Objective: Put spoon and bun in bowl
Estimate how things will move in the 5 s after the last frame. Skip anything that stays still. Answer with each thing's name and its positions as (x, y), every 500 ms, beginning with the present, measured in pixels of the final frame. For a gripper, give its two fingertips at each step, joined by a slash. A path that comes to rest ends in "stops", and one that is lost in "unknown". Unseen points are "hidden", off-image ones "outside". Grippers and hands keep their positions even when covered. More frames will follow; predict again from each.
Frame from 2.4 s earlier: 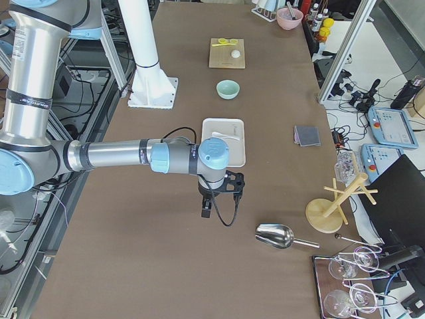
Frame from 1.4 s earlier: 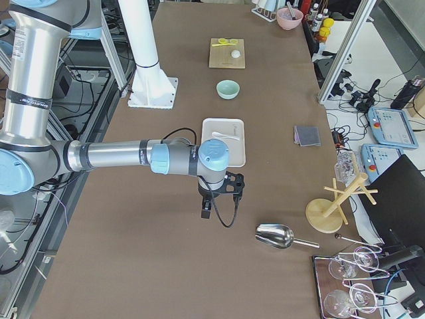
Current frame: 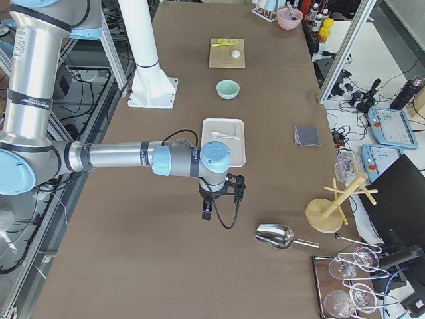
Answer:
white spoon: (224, 136) (224, 136) (224, 136) (224, 136) (224, 136) (224, 136) (224, 136) (224, 136) (226, 134) (229, 131) (232, 118)
robot's left gripper: outside outside outside/(239, 1) (246, 11)/(242, 16) (245, 23)/(244, 26) (244, 28)/(242, 31) (244, 31)/(242, 34) (244, 32)/(241, 35) (244, 32)/(241, 36) (243, 34)/(241, 37) (240, 40)/(237, 43)
robot's right gripper: (210, 192)/(207, 215) (214, 188)/(211, 210) (233, 157)/(236, 177) (238, 138)/(243, 156) (239, 131)/(243, 147) (232, 129)/(233, 143) (228, 131)/(228, 144) (226, 136)/(226, 145) (227, 138)/(227, 140) (233, 132)/(233, 133) (237, 117)/(237, 118)

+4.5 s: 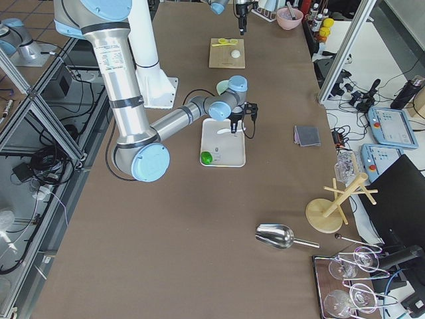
white spoon: (229, 131) (232, 118) (235, 105) (236, 97) (234, 95) (233, 90) (231, 84) (230, 81) (232, 84) (233, 87) (233, 89)
white bun: (236, 54) hidden hidden hidden hidden hidden hidden (248, 50) (249, 51) (249, 52) hidden
robot's left gripper: (243, 34)/(241, 37) (240, 40)/(237, 43) (236, 47)/(233, 52) (235, 52)/(232, 56) (238, 53)/(237, 54) (244, 50)/(243, 50) (245, 50)/(245, 51) (245, 51)/(245, 52) (246, 53)/(246, 53) (247, 53)/(246, 54) (241, 62)/(241, 62)
robot's right gripper: (233, 132)/(233, 133) (237, 117)/(237, 118) (240, 104)/(240, 105) (239, 98)/(239, 99) (236, 95)/(236, 96) (229, 88)/(229, 89) (231, 84)/(231, 85) (234, 79)/(234, 80) (238, 83)/(238, 84) (239, 80)/(239, 85) (244, 73)/(244, 87)

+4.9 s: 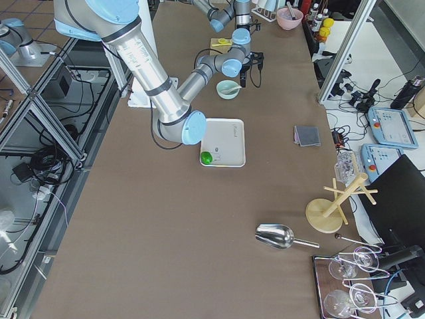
robot's left gripper: (243, 60)/(243, 61) (233, 72)/(233, 73) (228, 82)/(228, 83) (228, 81)/(227, 83) (228, 72)/(227, 76) (241, 46)/(237, 52) (247, 25)/(244, 34) (248, 10)/(248, 19) outside outside outside
robot's right gripper: (244, 73)/(243, 86) (247, 78)/(247, 93) (248, 89)/(248, 104) (244, 96)/(247, 111) (253, 107)/(255, 123) (252, 133)/(255, 151) (239, 165)/(243, 183) (237, 180)/(241, 199) (234, 188)/(235, 209) (230, 194)/(230, 216) (226, 193)/(224, 216)

